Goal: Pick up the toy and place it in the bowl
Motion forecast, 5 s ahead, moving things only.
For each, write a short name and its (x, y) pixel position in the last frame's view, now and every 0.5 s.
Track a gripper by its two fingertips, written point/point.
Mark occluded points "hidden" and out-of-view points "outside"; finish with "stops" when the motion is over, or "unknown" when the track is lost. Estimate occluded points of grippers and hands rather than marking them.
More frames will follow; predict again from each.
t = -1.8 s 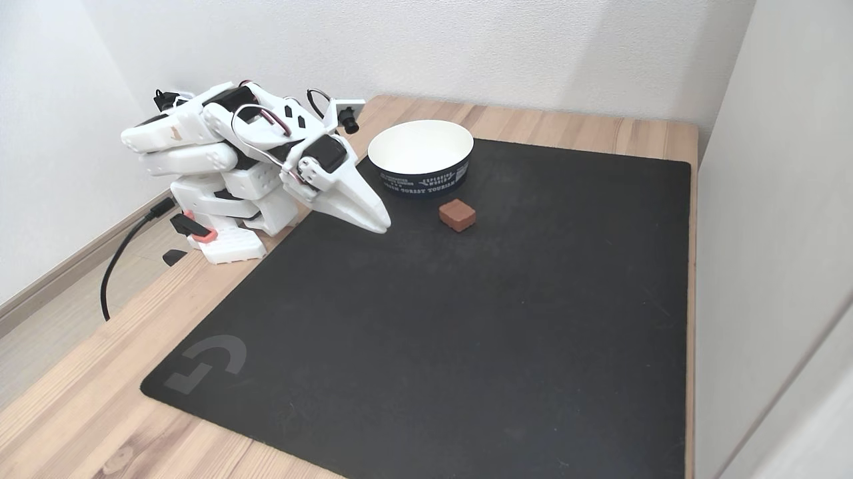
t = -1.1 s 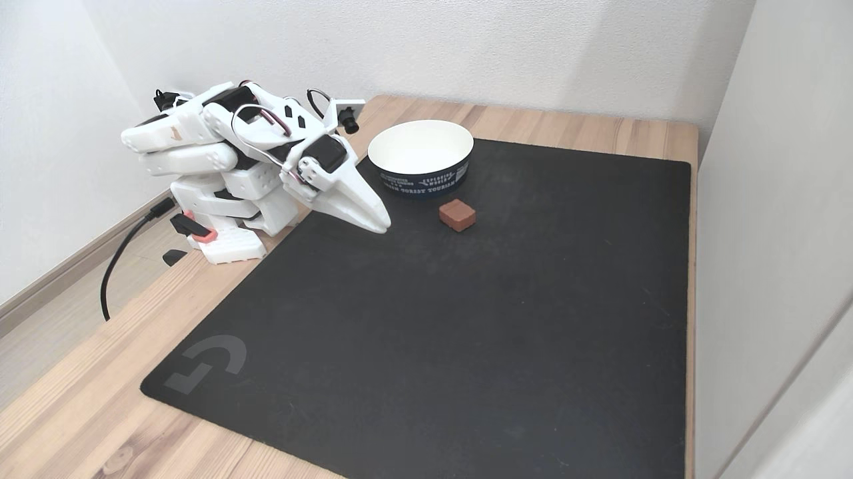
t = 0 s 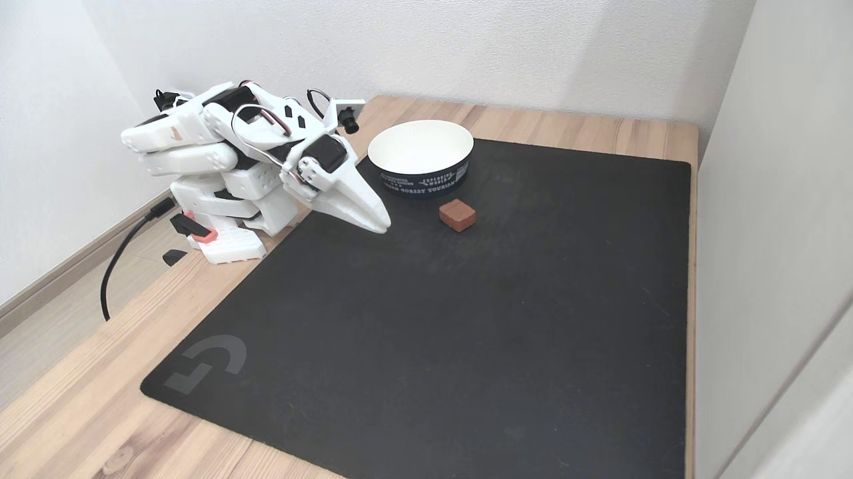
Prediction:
gripper: (387, 233)/(387, 233) (387, 233)/(387, 233) (387, 233)/(387, 233) (386, 234)/(386, 234) (386, 234)/(386, 234) (388, 206)/(388, 206) (426, 186)/(426, 186) (458, 190)/(459, 190) (456, 196)/(456, 196) (456, 195)/(456, 195) (454, 188)/(454, 188)

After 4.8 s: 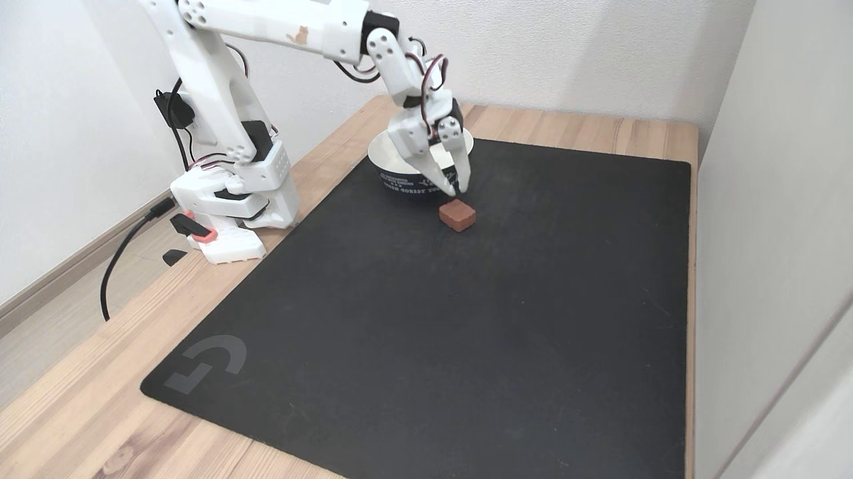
small brown block: (457, 214) (457, 214) (457, 214) (457, 214) (457, 214) (457, 214) (457, 214) (457, 214) (456, 214) (450, 214) (450, 175)
gripper: (456, 194)/(456, 194) (448, 196)/(448, 196) (447, 200)/(448, 200) (448, 200)/(448, 200) (449, 201)/(456, 196) (440, 203)/(473, 186) (440, 213)/(473, 198) (432, 233)/(465, 222) (431, 237)/(465, 226) (441, 236)/(448, 234) (454, 212)/(461, 209)

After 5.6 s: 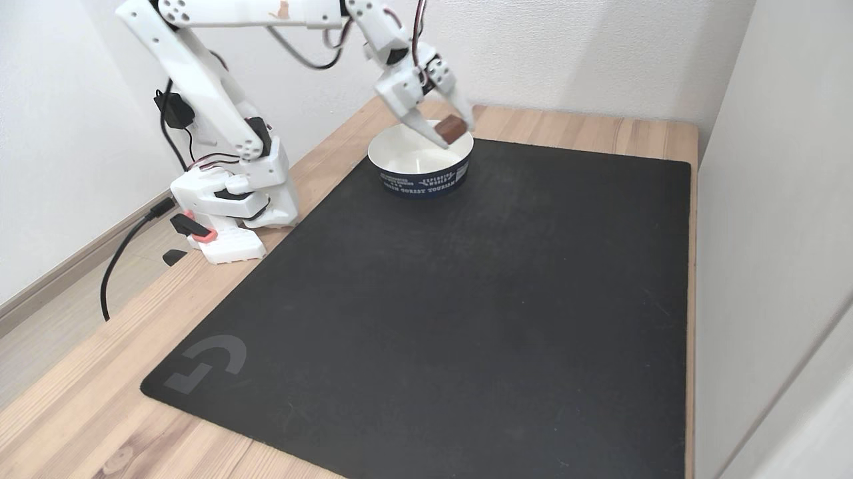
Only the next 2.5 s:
small brown block: (450, 129) (444, 143) (438, 157) stops
gripper: (451, 146)/(457, 141) (432, 154)/(437, 150) (433, 156)/(449, 140) (464, 119)/(464, 118) (412, 181)/(412, 180) (392, 217)/(392, 217)

